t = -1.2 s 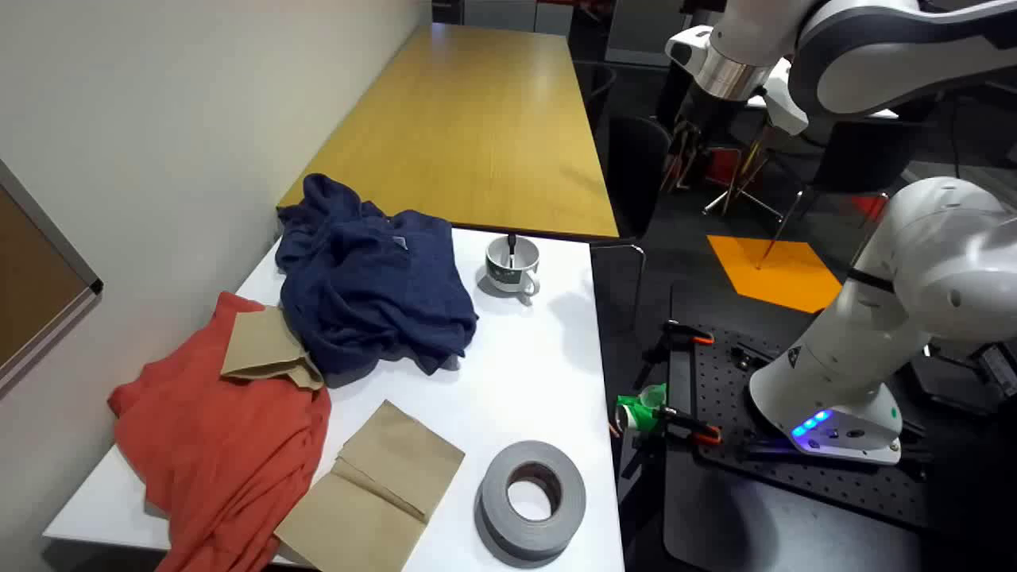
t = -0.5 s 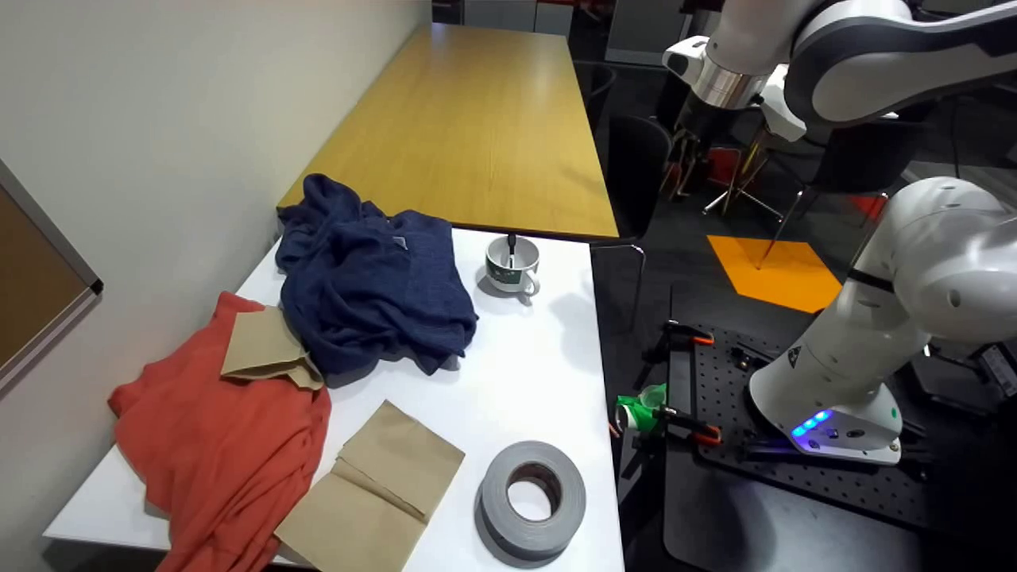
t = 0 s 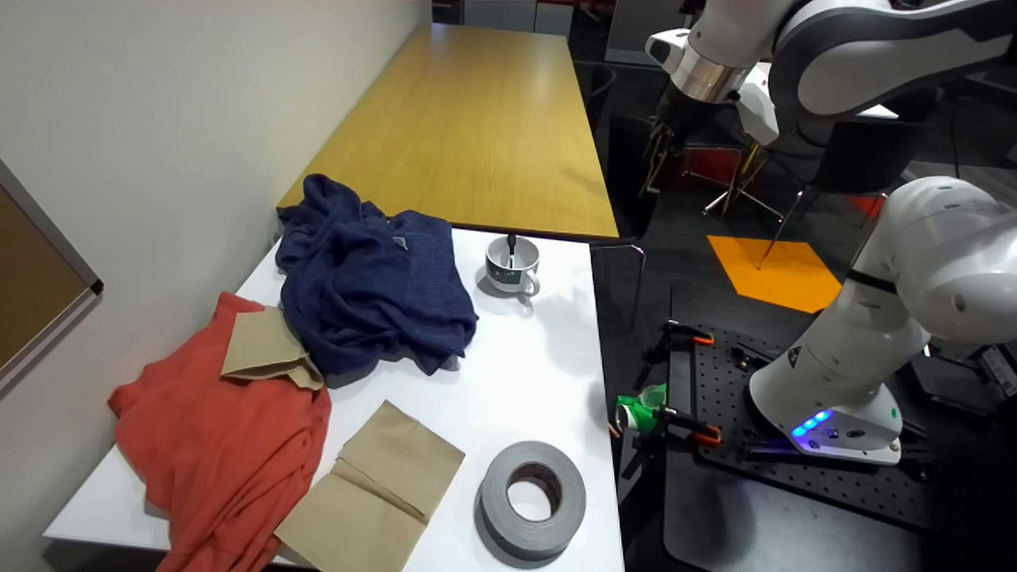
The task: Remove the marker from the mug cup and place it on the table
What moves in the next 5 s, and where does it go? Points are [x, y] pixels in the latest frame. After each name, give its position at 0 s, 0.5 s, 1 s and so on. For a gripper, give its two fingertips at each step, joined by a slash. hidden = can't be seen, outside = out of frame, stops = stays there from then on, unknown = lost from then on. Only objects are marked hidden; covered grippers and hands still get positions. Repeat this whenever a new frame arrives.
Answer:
gripper: [645, 161]/[643, 196] [603, 192]/[583, 222] [567, 203]/[535, 221] [546, 215]/[508, 226] [541, 221]/[502, 231] [548, 223]/[510, 233] [537, 230]/[507, 237] [529, 241]/[503, 247] [523, 248]/[500, 252] [521, 249]/[497, 253] [515, 254]/[501, 256]

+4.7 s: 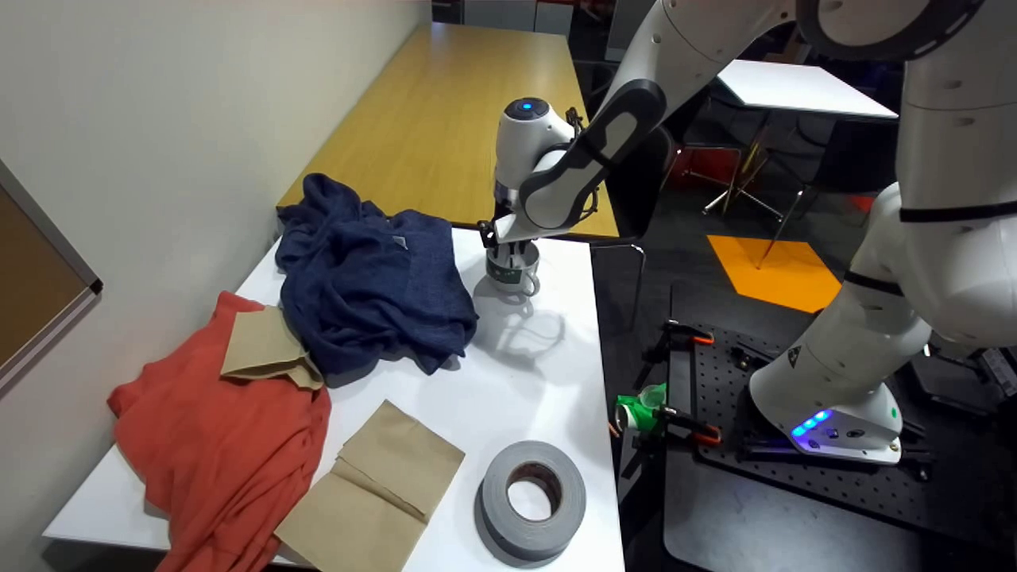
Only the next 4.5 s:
black marker: [512, 257] [512, 258] [515, 251] [518, 258] [523, 269] [532, 303] [537, 316] stops
gripper: [520, 250]/[496, 254] [512, 254]/[506, 255] [515, 238]/[510, 239] [514, 222]/[510, 223] [512, 254]/[509, 257] [522, 291]/[520, 295] [531, 307]/[530, 311] [531, 300]/[525, 318] [526, 277]/[516, 308] unknown

